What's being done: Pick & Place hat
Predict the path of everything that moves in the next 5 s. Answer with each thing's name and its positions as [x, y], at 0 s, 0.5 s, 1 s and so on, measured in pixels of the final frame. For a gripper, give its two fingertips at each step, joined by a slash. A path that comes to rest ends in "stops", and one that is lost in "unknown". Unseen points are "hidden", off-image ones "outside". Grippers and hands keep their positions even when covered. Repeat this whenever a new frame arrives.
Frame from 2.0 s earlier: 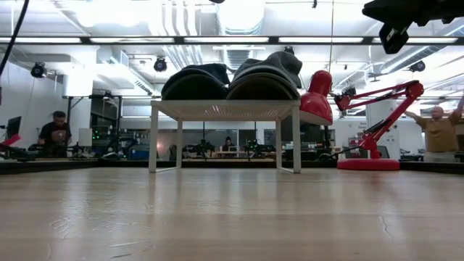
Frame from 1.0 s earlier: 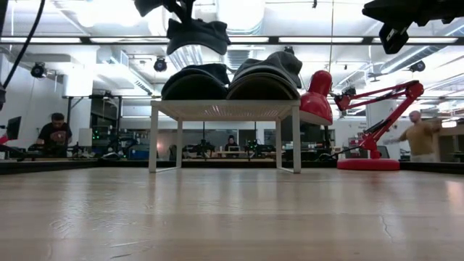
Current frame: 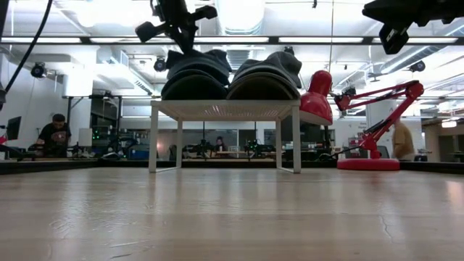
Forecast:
robot's left gripper: [191, 56]/[191, 56] [194, 60]/[194, 60] [196, 60]/[198, 59] [192, 60]/[203, 53] [185, 39]/[197, 30] [175, 17]/[186, 8] outside outside [157, 8]/outside [140, 30]/[140, 16] [119, 37]/[117, 24]

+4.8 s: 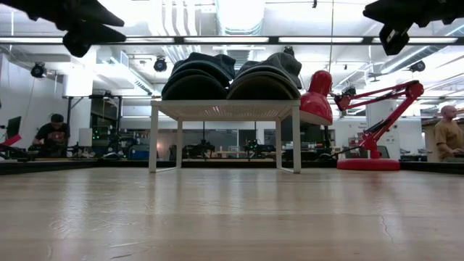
robot's left gripper: [127, 33]/[126, 19] [114, 48]/[112, 35] [112, 57]/[110, 44] [109, 60]/[106, 49] [110, 76]/[108, 66] [110, 82]/[110, 74] [109, 95]/[111, 84] stops
robot's right gripper: [366, 12]/[365, 14] outside/[369, 1] [364, 10]/[363, 12] [382, 10]/[381, 12] [373, 47]/[371, 49] [365, 61]/[364, 62] stops

